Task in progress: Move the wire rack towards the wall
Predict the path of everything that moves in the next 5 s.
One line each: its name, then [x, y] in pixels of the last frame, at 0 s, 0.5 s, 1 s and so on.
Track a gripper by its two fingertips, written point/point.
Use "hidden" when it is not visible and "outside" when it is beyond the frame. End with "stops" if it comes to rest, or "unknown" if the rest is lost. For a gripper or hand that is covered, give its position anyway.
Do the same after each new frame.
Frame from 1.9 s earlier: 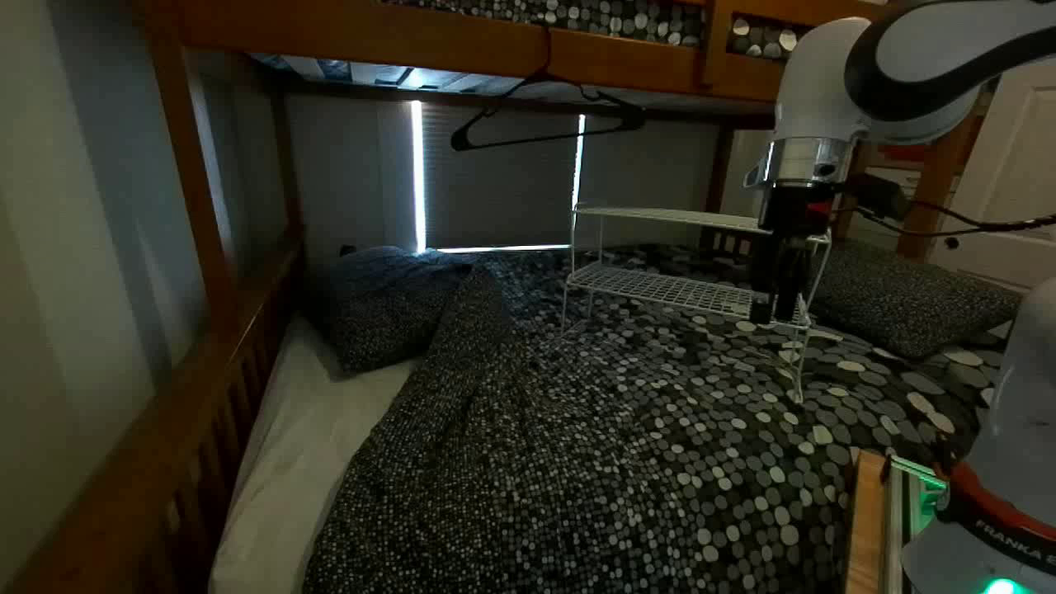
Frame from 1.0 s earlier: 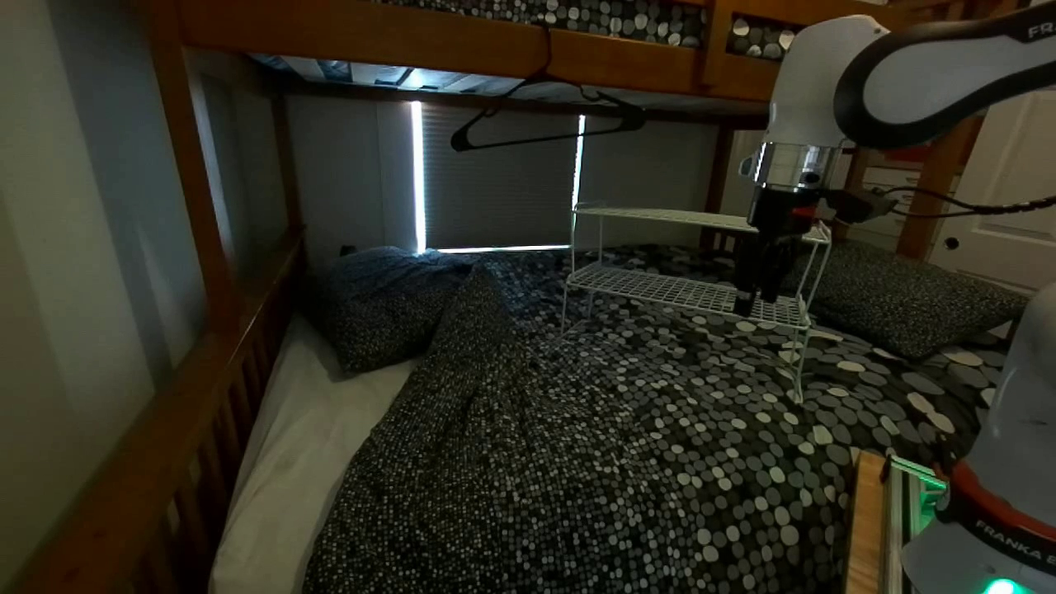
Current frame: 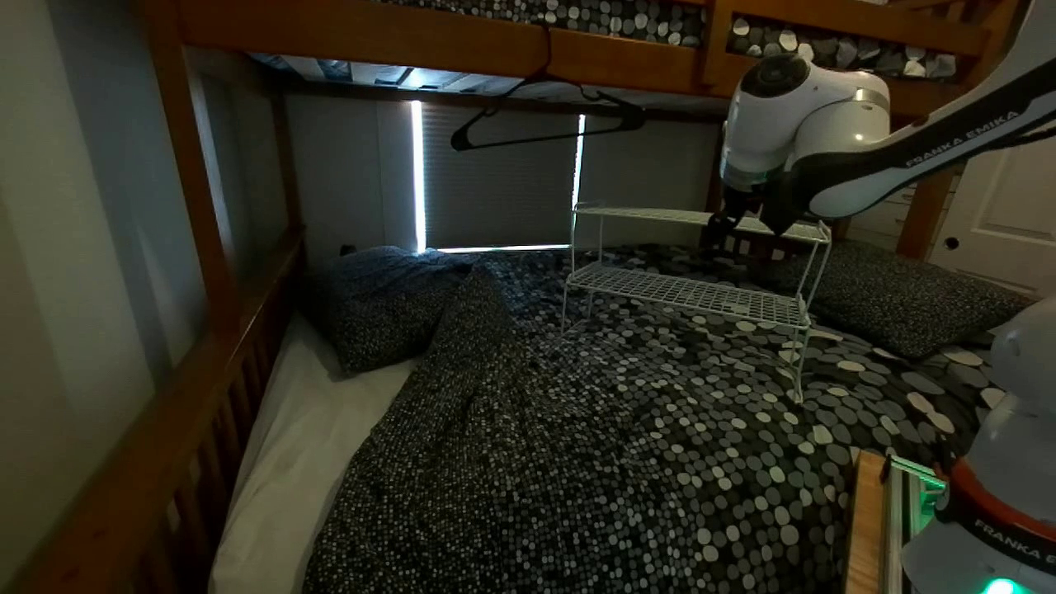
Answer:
white wire rack: [690, 277] [690, 277] [690, 277] [690, 277] [690, 277] [690, 277] [690, 277] [690, 276] [686, 269] [666, 251] [637, 228]
gripper: [749, 210]/[719, 242] [772, 181]/[743, 218] [766, 199]/[746, 238] [764, 197]/[744, 236] [744, 205]/[729, 244] [722, 197]/[710, 233] [707, 215]/[702, 232] [704, 216]/[703, 218] [698, 206]/[698, 209] [680, 194]/[680, 197] [662, 176]/[661, 178]

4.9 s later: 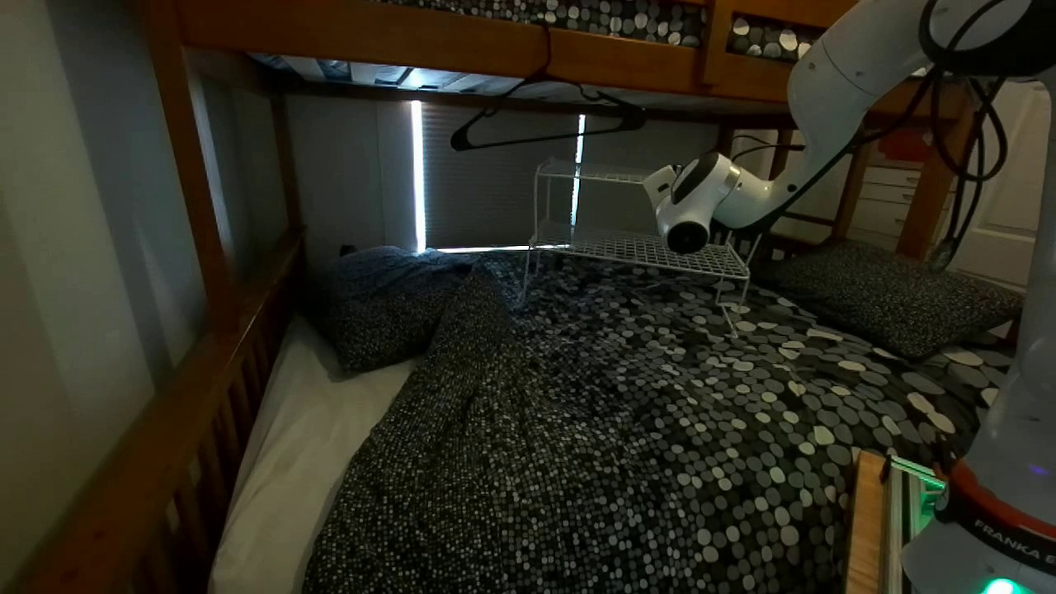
white wire rack: [640, 231] [618, 211] [606, 202] [603, 214] [590, 231] [589, 231] [595, 234] [600, 241] stops
gripper: [664, 178]/[664, 181] [637, 158]/[636, 161] [638, 154]/[637, 156] [629, 178]/[628, 180] [601, 176]/[601, 179] [592, 173]/[592, 175] [620, 191]/[620, 193] [623, 181]/[618, 195] [625, 169]/[620, 199] [625, 183]/[623, 212] [626, 198]/[625, 228]

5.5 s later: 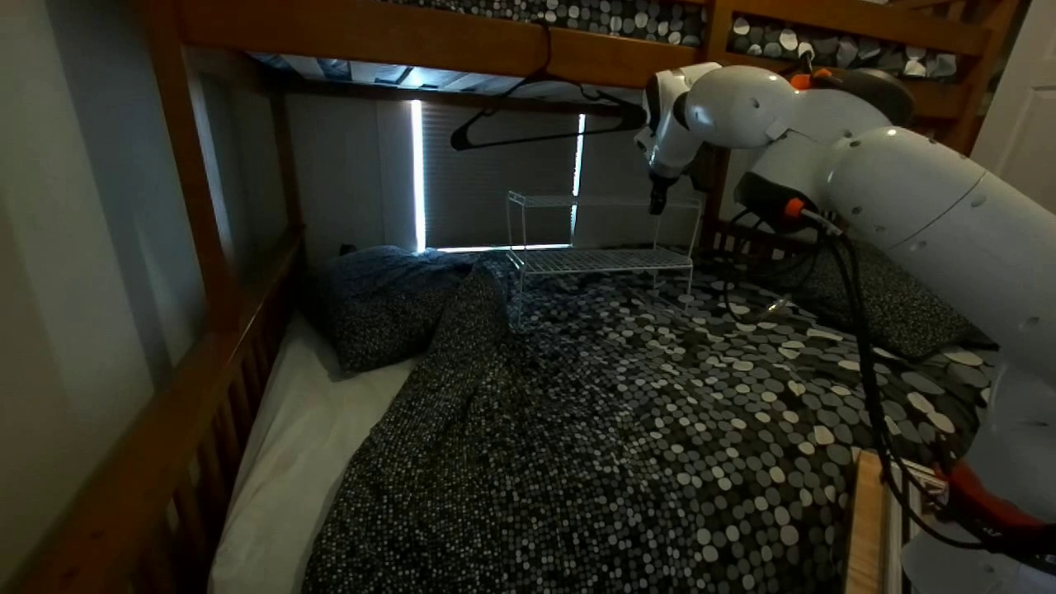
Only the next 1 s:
gripper: [656, 180]/[654, 210] [651, 204]/[643, 230] [659, 192]/[641, 219]

